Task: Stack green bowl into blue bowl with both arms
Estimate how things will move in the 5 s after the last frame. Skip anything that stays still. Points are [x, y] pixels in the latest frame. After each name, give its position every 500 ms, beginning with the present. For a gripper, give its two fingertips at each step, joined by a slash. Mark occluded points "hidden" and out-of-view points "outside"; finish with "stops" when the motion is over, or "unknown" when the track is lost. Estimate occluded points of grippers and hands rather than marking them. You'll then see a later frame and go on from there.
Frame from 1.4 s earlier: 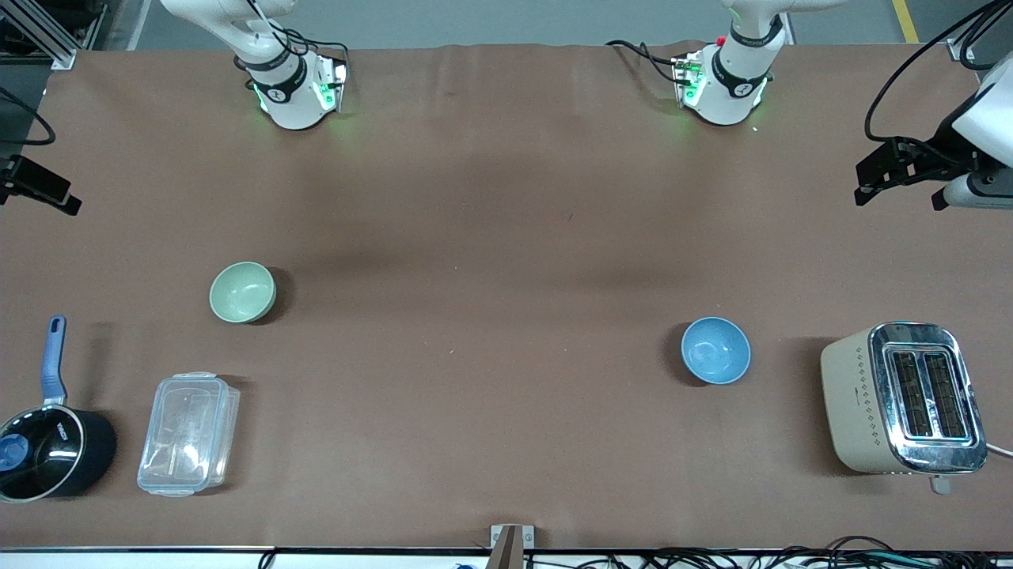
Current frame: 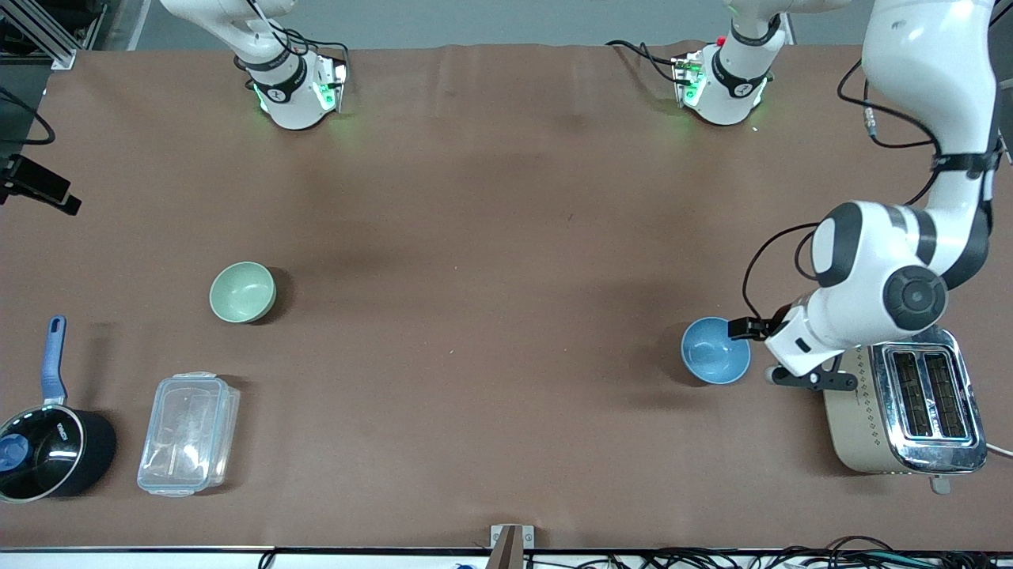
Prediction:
green bowl: [242, 292] [242, 292] [242, 292] [242, 292] [242, 292] [289, 292] [346, 290] [402, 289] [452, 287] [500, 283] [501, 287]
blue bowl: [715, 351] [715, 351] [711, 350] [631, 325] [551, 301] [528, 296] [515, 295] [503, 294] stops
robot's left gripper: [734, 336]/[782, 341] [739, 347]/[776, 348] [743, 351]/[747, 351] [696, 348]/[698, 348] [582, 299]/[584, 299] [530, 287]/[532, 286] [520, 301]/[548, 299] [627, 332]/[680, 325] [803, 323]/[867, 319] [834, 279]/[904, 276] [859, 226]/[929, 225]
robot's right gripper: [8, 198]/[76, 208] [39, 220]/[102, 228] [139, 286]/[188, 290] [180, 288]/[221, 292] [206, 294]/[224, 296] [217, 289]/[219, 290] [230, 299]/[233, 299] [352, 286]/[355, 287] [452, 279]/[454, 279] [470, 276]/[473, 276] [468, 282]/[471, 283]

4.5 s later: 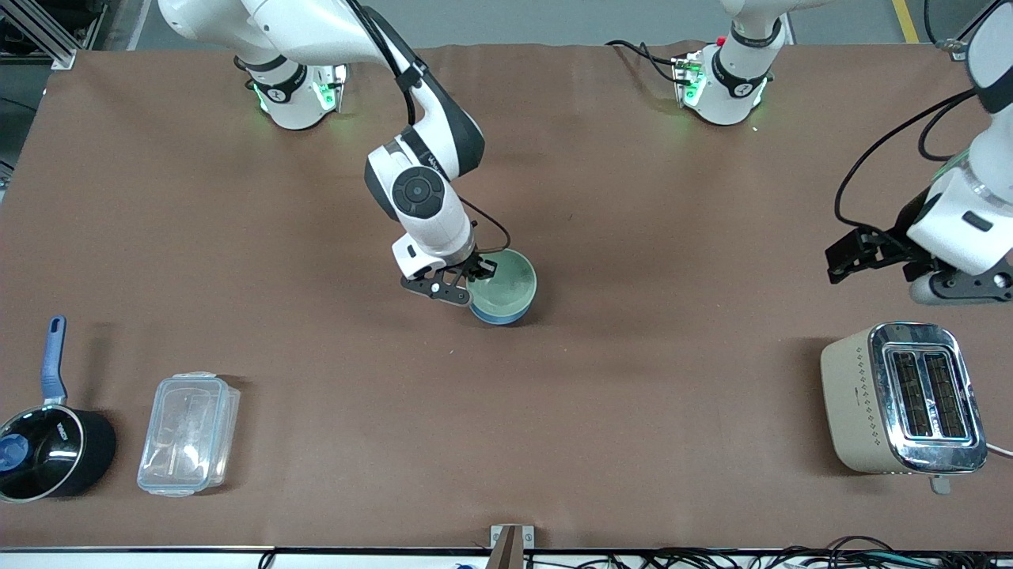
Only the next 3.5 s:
robot's left gripper: [835, 277]/[904, 275] [858, 224]/[928, 224] [847, 203]/[917, 202] stops
robot's right gripper: [470, 276]/[473, 277] [468, 282]/[471, 283] [471, 281]/[473, 281] [472, 277]/[475, 278] [453, 286]/[478, 293] [339, 304]/[383, 324] [200, 265]/[252, 288] [15, 205]/[78, 223]

